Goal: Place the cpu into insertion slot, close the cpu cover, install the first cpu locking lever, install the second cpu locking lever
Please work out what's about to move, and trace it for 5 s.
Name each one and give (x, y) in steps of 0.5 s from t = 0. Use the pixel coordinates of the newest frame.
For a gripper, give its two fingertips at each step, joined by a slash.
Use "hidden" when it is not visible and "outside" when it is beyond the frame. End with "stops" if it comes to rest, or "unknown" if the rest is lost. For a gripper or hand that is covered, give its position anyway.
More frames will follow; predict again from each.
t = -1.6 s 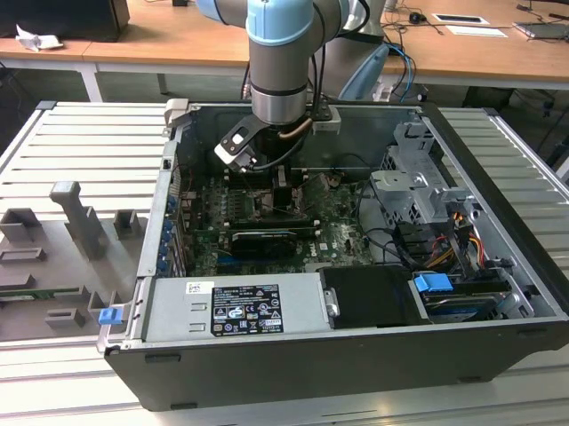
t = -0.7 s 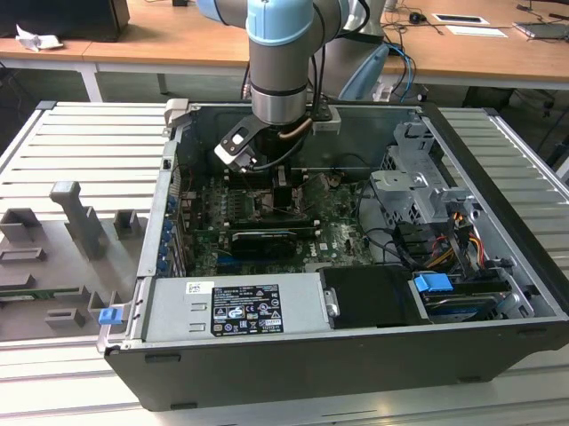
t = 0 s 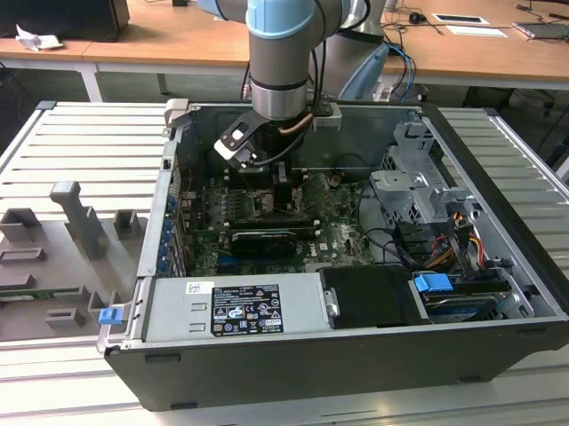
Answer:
gripper: (280, 214)/(277, 193) (280, 212)/(277, 192) (280, 207)/(278, 197) (279, 202)/(279, 202) (279, 202)/(279, 202) (279, 201)/(279, 201) (280, 201)/(280, 200) (282, 199)/(282, 199) (287, 196)/(287, 196) (288, 193)/(288, 193) (295, 193)/(295, 192)

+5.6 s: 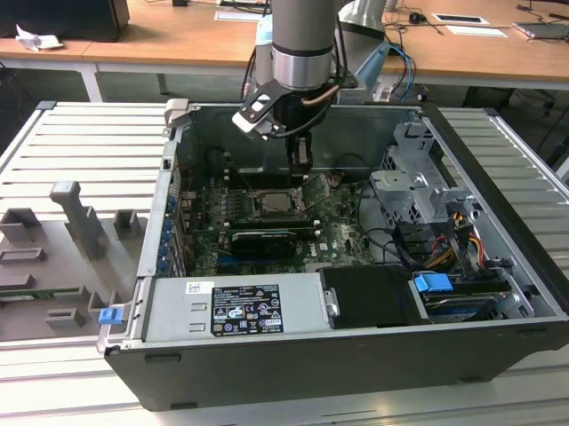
gripper: (296, 186)/(296, 186) (296, 181)/(296, 181) (298, 181)/(298, 181) (303, 181)/(303, 181) (307, 180)/(307, 180) (320, 180)/(320, 180) (323, 181)/(323, 180) (326, 181)/(326, 181) (331, 182)/(331, 182) (336, 182)/(336, 182) (340, 183)/(340, 183)

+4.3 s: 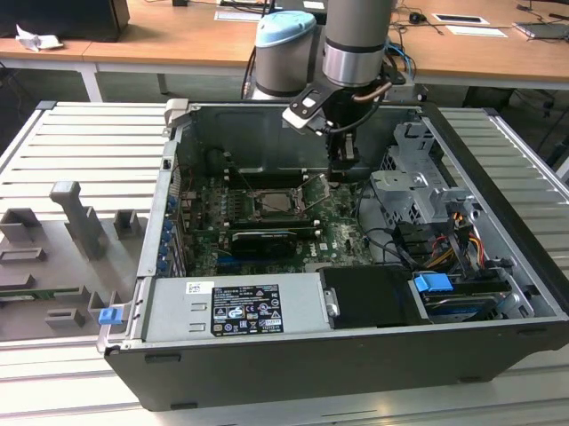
metal CPU cover: (314, 193) (313, 192) (313, 192) (313, 191) (312, 191) (309, 190) (305, 190) (301, 189) (297, 188) (292, 191) (287, 195)
gripper: (334, 182)/(334, 182) (339, 182)/(338, 182) (339, 187)/(339, 186) (337, 187)/(337, 187) (334, 187)/(334, 187) (330, 187)/(330, 187) (322, 187)/(321, 187) (315, 187)/(315, 187) (309, 188)/(309, 187) (303, 188)/(303, 187) (298, 188)/(298, 188)

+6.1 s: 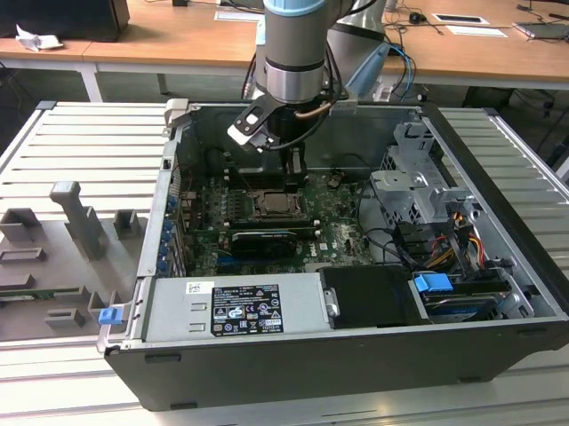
gripper: (291, 194)/(291, 194) (289, 194)/(289, 194) (287, 194)/(287, 194) (287, 194)/(287, 194) (286, 194)/(286, 193) (286, 192)/(286, 192) (287, 191)/(287, 190) (287, 189)/(287, 189) (286, 187)/(286, 187) (288, 176)/(287, 176) (288, 174)/(288, 173)

